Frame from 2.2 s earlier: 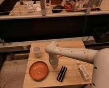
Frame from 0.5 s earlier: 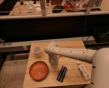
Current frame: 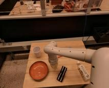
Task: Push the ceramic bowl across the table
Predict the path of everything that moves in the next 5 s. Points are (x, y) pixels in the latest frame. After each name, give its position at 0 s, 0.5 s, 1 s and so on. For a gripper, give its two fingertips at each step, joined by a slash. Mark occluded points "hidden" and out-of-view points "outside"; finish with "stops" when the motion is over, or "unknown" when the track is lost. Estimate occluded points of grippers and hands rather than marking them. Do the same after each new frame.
orange ceramic bowl: (39, 71) (39, 71) (39, 71) (39, 71) (39, 71) (39, 71) (39, 71) (41, 70) (45, 69) (51, 67) (56, 66)
robot's right gripper: (56, 70)/(55, 71) (53, 68)/(52, 69) (51, 65)/(51, 65) (45, 65)/(45, 65) (43, 66)/(43, 67) (43, 68)/(42, 68) (44, 69)/(43, 69) (46, 69)/(45, 69) (53, 68)/(53, 68) (55, 68)/(54, 68) (61, 68)/(60, 68)

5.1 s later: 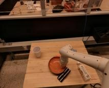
orange ceramic bowl: (57, 65) (68, 65) (73, 65) stops
black and white striped cloth: (64, 75) (67, 76) stops
white bottle: (84, 72) (84, 72) (85, 72) stops
robot's right gripper: (63, 68)/(62, 69) (74, 69)/(73, 69) (80, 68)/(79, 68) (76, 66)/(75, 66) (76, 65)/(75, 65) stops

